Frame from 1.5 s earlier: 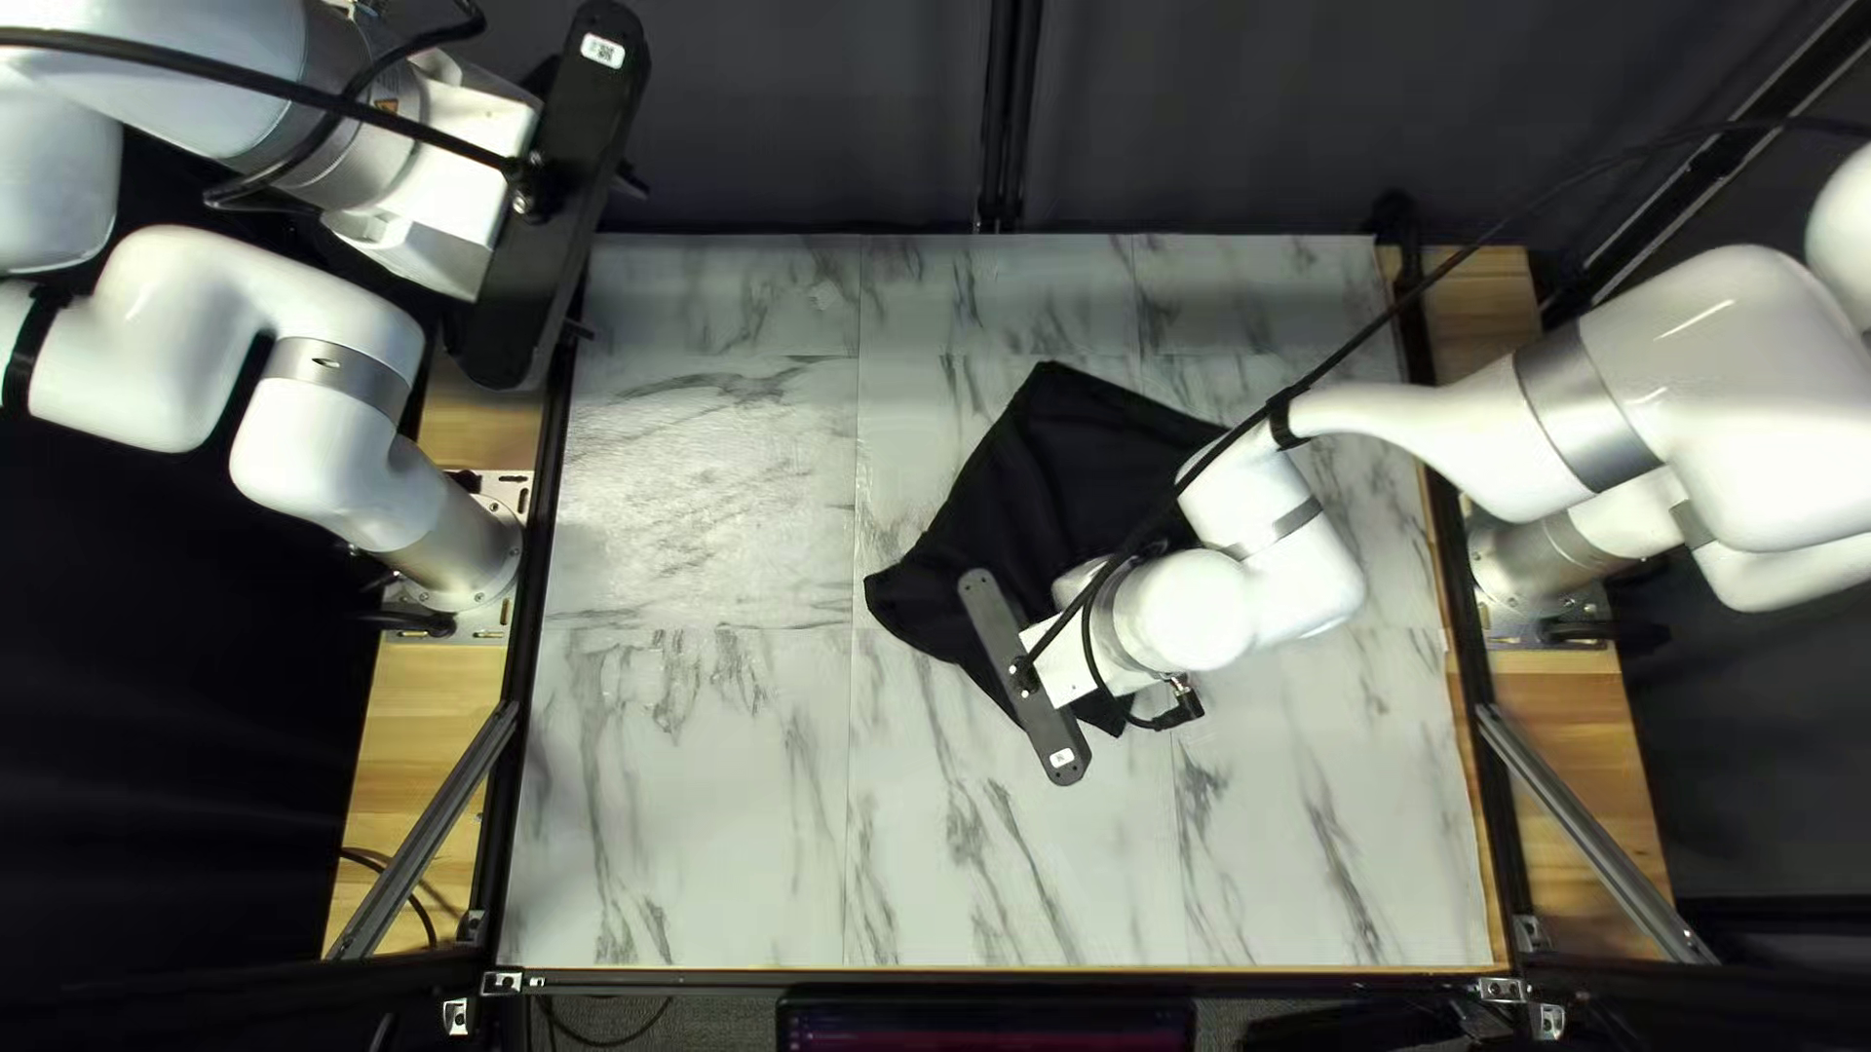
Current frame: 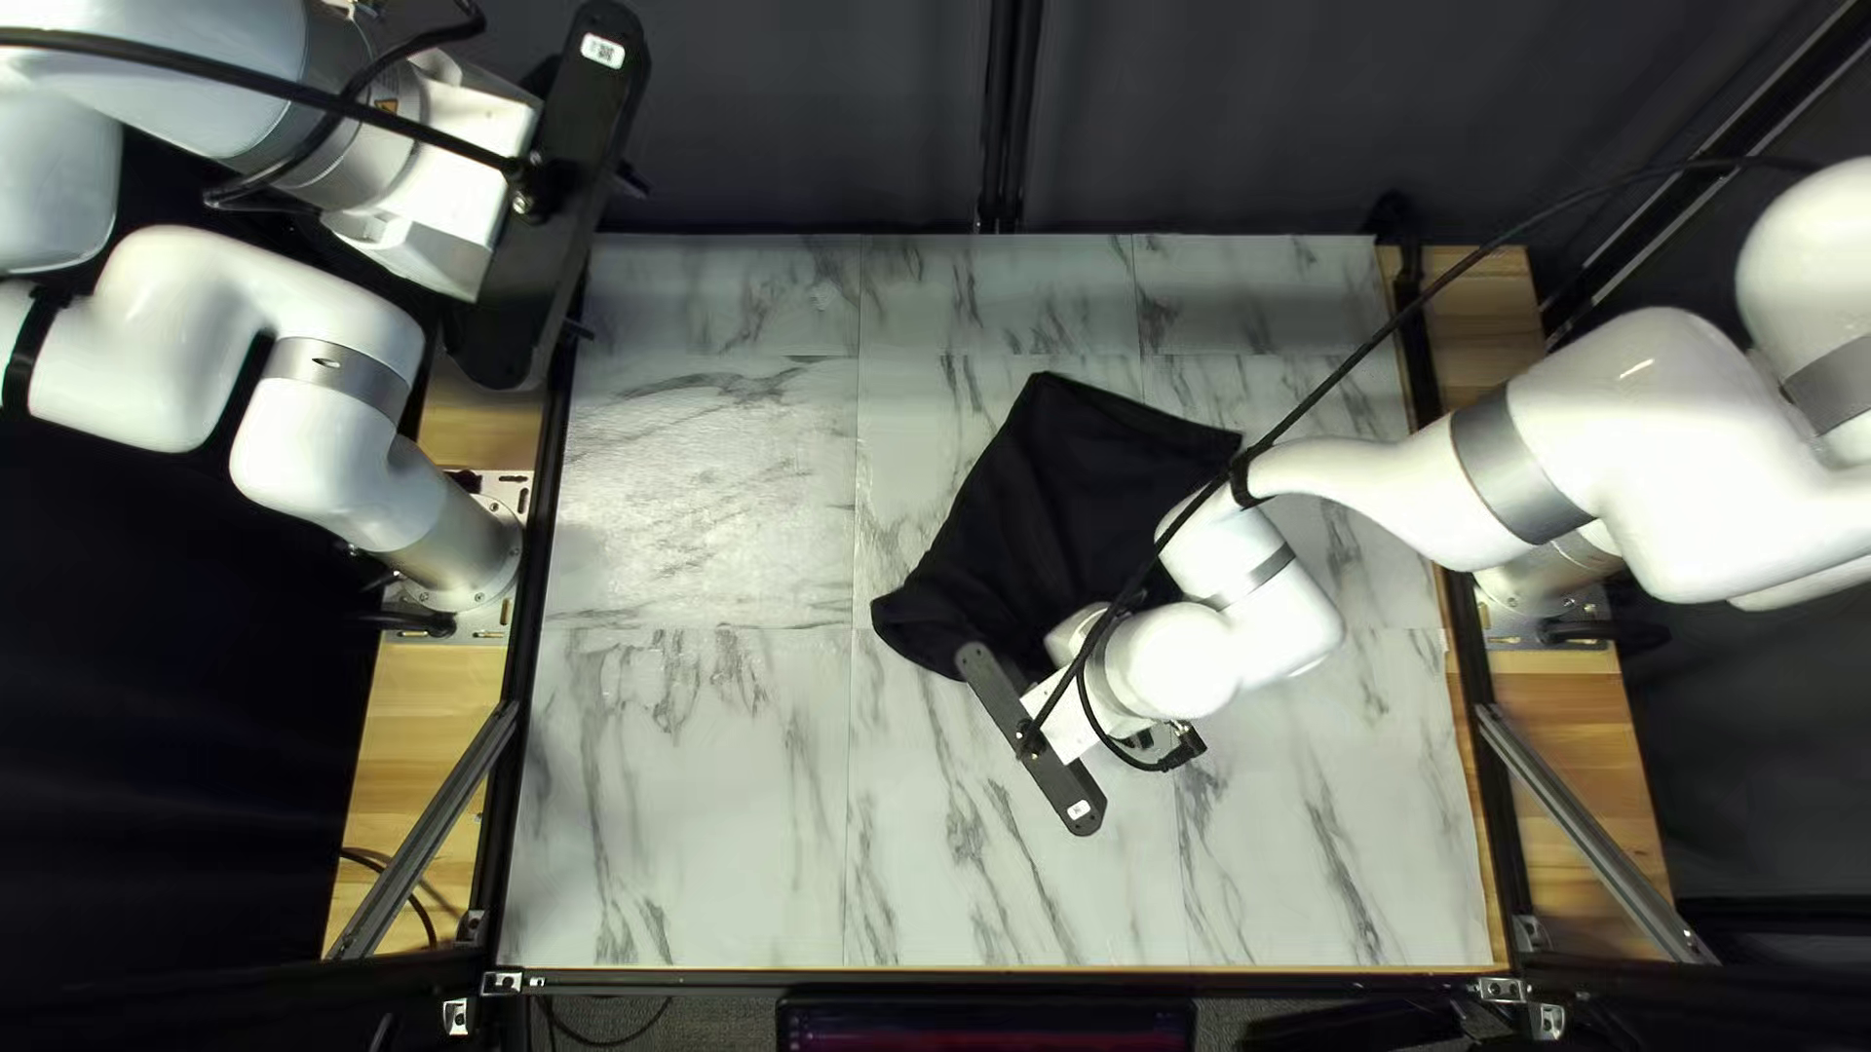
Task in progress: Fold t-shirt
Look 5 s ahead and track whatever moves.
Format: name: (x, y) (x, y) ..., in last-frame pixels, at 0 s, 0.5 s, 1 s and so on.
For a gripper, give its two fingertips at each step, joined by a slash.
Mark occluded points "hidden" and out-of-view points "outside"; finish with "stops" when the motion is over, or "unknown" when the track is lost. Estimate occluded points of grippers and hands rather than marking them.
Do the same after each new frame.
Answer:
black t-shirt: (1061, 549) (1068, 556) (1074, 562) (1104, 592) (1102, 593) (1085, 568) (1094, 577) (1105, 586) (1117, 595) (1128, 603) (1138, 608)
robot's right gripper: (1069, 672)/(1069, 672) (1067, 666)/(1067, 666) (1082, 612)/(1082, 612) (1096, 573)/(1096, 573) (1056, 498)/(1056, 498) (1037, 423)/(1037, 423) (1081, 504)/(1081, 504) (1133, 562)/(1133, 562) (1168, 650)/(1168, 650) (1178, 720)/(1178, 720) (1195, 725)/(1195, 725)

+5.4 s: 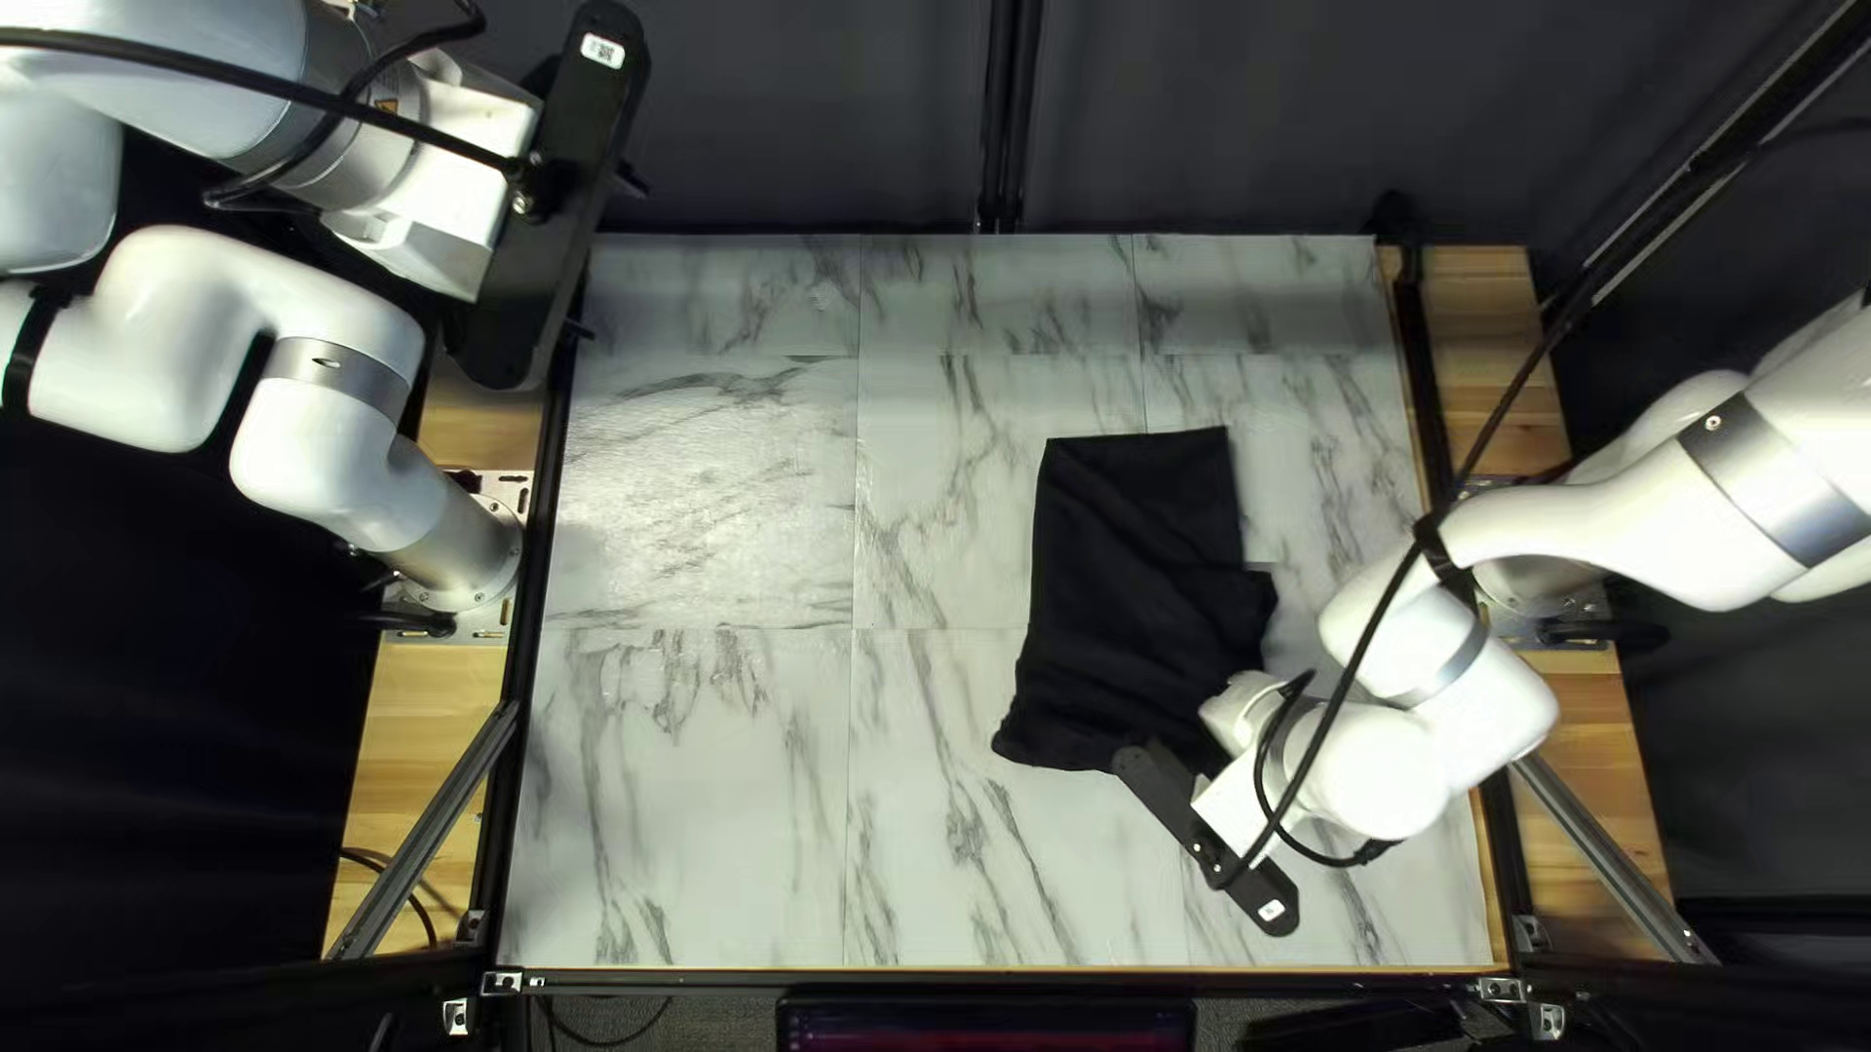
robot's right gripper: (1218, 726)/(1218, 726) (1288, 738)/(1214, 666) (1309, 635)/(1235, 560) (1336, 625)/(1272, 550) (1306, 581)/(1293, 560) (1273, 553)/(1273, 553) (1267, 520)/(1267, 520) (1265, 423)/(1265, 423) (1286, 424)/(1283, 416) (1290, 498)/(1254, 410) (1245, 654)/(1205, 560)

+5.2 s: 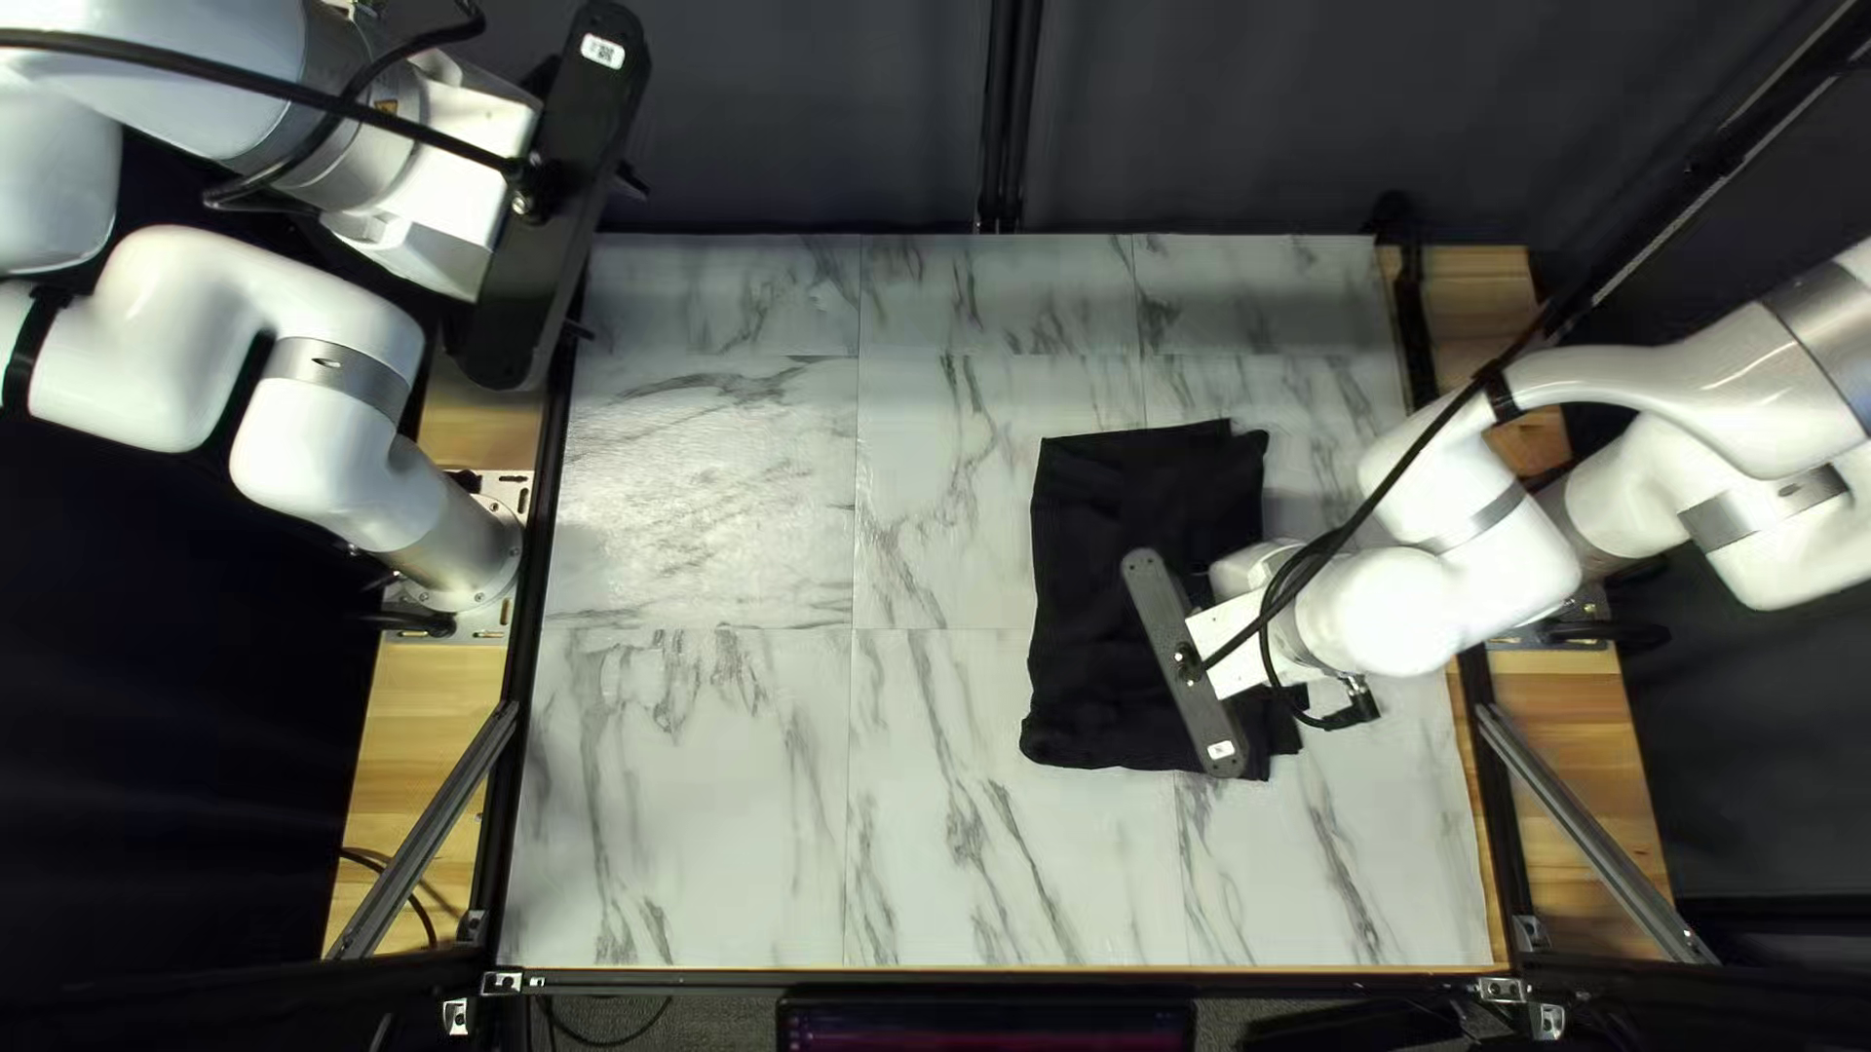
robot's right gripper: (1244, 658)/(1204, 564) (1229, 684)/(1200, 617) (1216, 645)/(1216, 645) (1234, 653)/(1234, 653) (1227, 665)/(1227, 665) (1235, 696)/(1235, 696) (1241, 768)/(1241, 768) (1250, 827)/(1209, 727) (1299, 628)/(1264, 527) (1286, 517)/(1251, 426) (1299, 516)/(1248, 440)

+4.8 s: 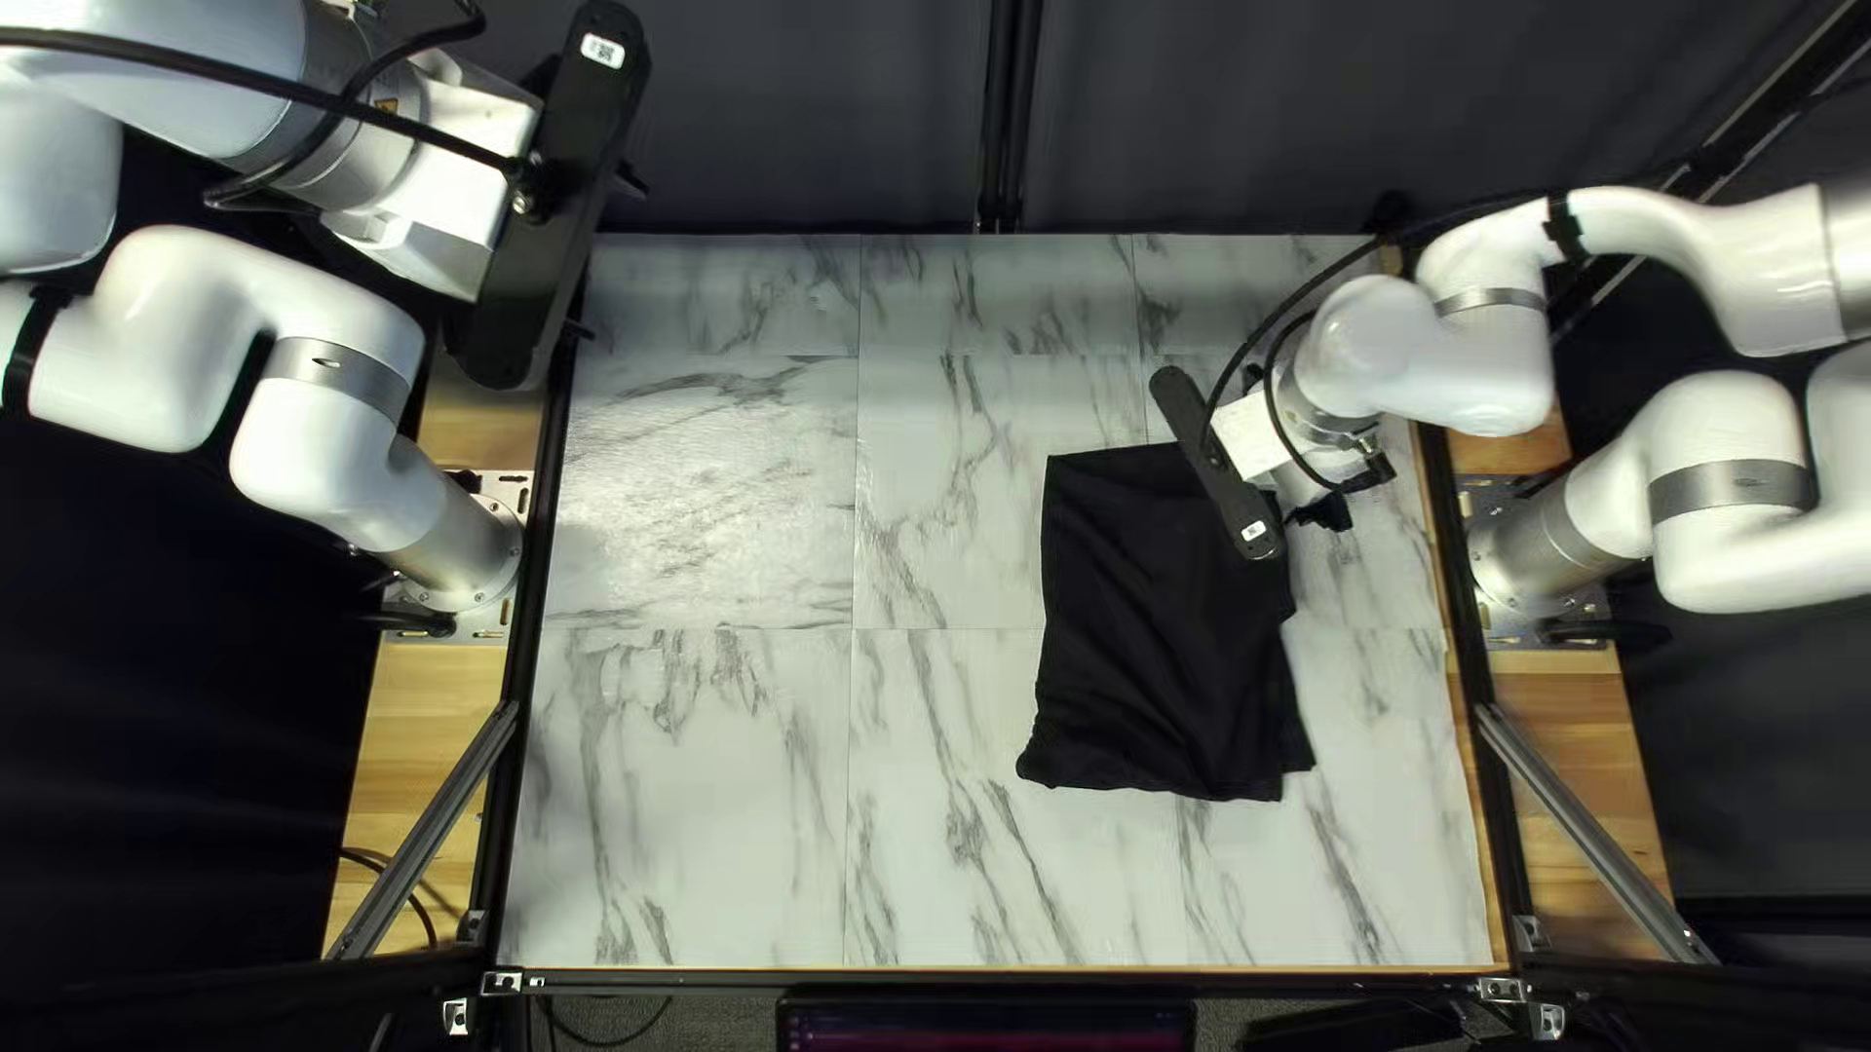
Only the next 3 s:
robot's right gripper: (1296, 511)/(1250, 429) (1279, 504)/(1256, 469) (1261, 482)/(1261, 482) (1245, 467)/(1245, 467) (1267, 487)/(1234, 399) (1270, 522)/(1234, 431) (1317, 512)/(1268, 411)

